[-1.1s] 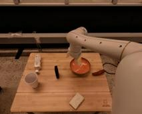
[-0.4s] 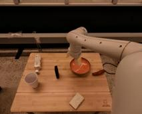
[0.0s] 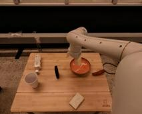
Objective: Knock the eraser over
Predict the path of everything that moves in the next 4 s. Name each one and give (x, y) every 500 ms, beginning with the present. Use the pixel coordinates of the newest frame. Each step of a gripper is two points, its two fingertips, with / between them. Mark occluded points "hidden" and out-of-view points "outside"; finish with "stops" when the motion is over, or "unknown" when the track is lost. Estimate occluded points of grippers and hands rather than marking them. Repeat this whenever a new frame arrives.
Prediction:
black eraser: (57, 72) (57, 72) (57, 72) (57, 72) (57, 72) (57, 72) (54, 74) (51, 75) (49, 76)
robot's right gripper: (78, 66)/(67, 59) (78, 66)/(67, 59) (78, 66)/(67, 59) (78, 66)/(67, 58) (77, 67)/(65, 62) (75, 74)/(62, 70) (70, 76)/(57, 73) (65, 77)/(52, 74) (65, 75)/(52, 72)

